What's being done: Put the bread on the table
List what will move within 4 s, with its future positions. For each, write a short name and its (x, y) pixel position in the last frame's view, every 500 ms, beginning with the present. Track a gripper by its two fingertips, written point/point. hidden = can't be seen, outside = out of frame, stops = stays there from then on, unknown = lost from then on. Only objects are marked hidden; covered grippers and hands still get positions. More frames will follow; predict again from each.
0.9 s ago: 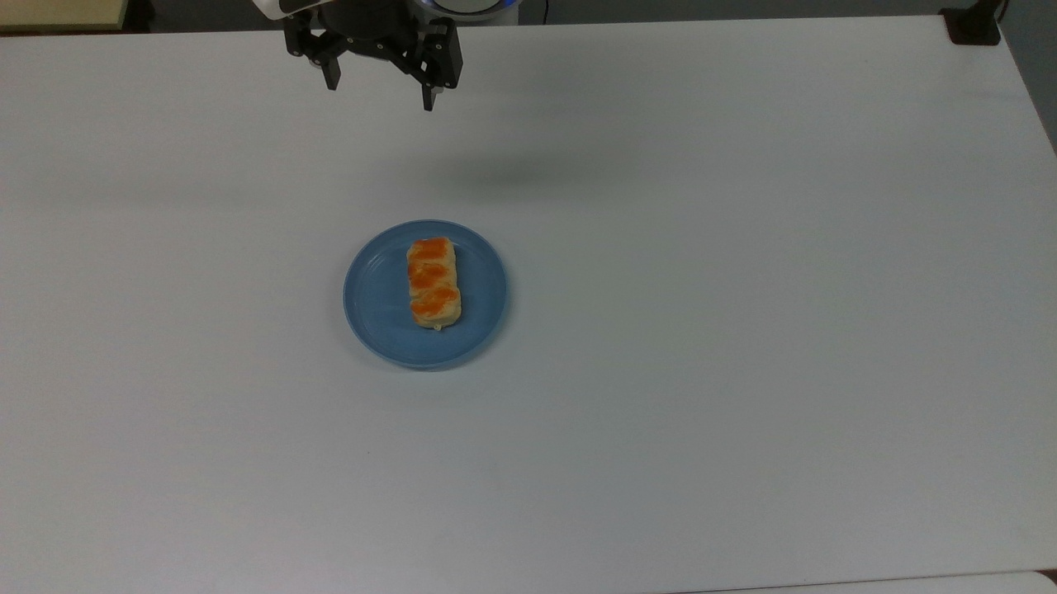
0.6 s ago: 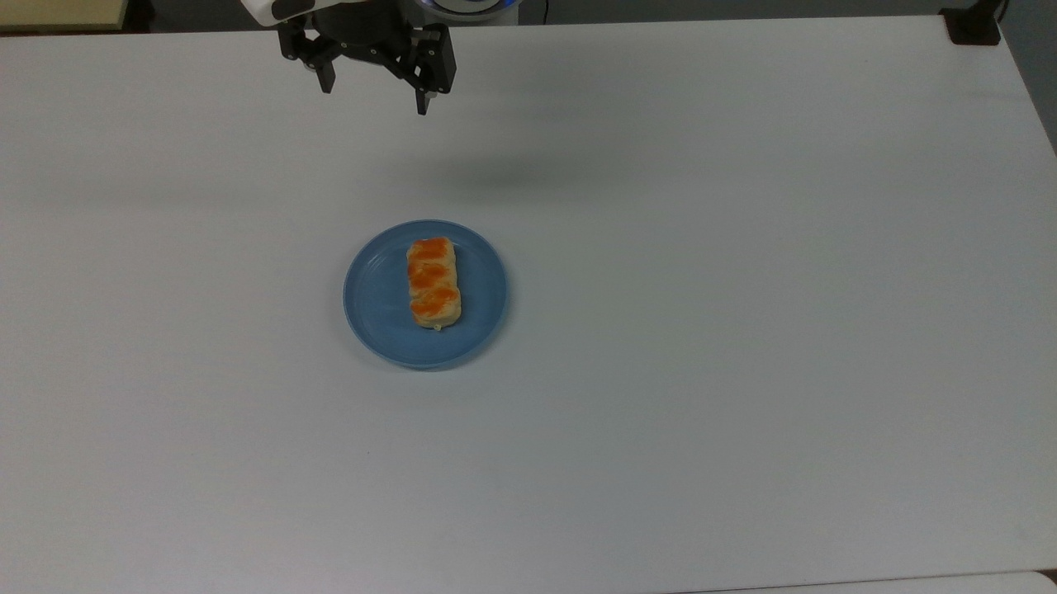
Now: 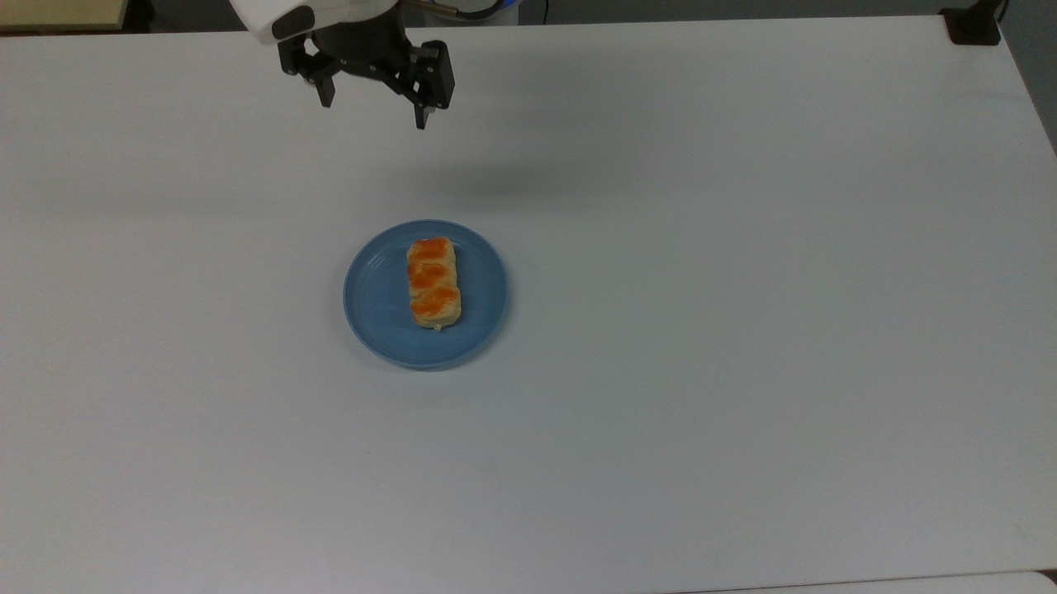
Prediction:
golden bread roll: (434, 282) (434, 282) (434, 282) (433, 282) (389, 249) (296, 200) (230, 167) stops
gripper: (336, 104)/(418, 122) (371, 222)/(447, 237) (415, 274)/(485, 284) (414, 284)/(460, 289) (399, 269)/(422, 271) (281, 193)/(305, 193) (220, 171)/(254, 172) (203, 153)/(276, 166) (314, 82)/(397, 100)

